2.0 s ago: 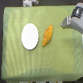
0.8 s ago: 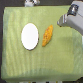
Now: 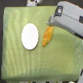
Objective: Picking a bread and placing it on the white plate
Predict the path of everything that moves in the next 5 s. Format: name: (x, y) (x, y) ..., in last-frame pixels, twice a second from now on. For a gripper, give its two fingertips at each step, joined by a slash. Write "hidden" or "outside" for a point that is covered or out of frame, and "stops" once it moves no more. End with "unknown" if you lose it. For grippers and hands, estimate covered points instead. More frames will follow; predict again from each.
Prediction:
golden bread loaf: (48, 35) (48, 35) (48, 35) (48, 35) (48, 35) (48, 35) (48, 35) (48, 35) (48, 34) (49, 33) (49, 30)
grey robot gripper: (50, 26)/(61, 27) (46, 29)/(56, 29) (45, 30)/(54, 31) (45, 30)/(55, 30) (45, 31)/(55, 31) (45, 32)/(54, 32) (46, 32)/(54, 32) (47, 32)/(53, 32) (48, 31)/(53, 31) (48, 30)/(53, 30) (48, 26)/(52, 26)

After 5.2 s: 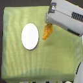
golden bread loaf: (48, 28) (44, 27) (32, 30) (28, 34) (27, 34) (28, 33) (29, 30) stops
grey robot gripper: (48, 25)/(52, 24) (44, 23)/(48, 23) (32, 27)/(36, 27) (27, 30)/(32, 30) (26, 31)/(31, 30) (26, 30)/(32, 30) (25, 30)/(33, 30) (24, 29)/(34, 29) (25, 22)/(35, 23) (29, 17)/(40, 18) (37, 16)/(47, 17)

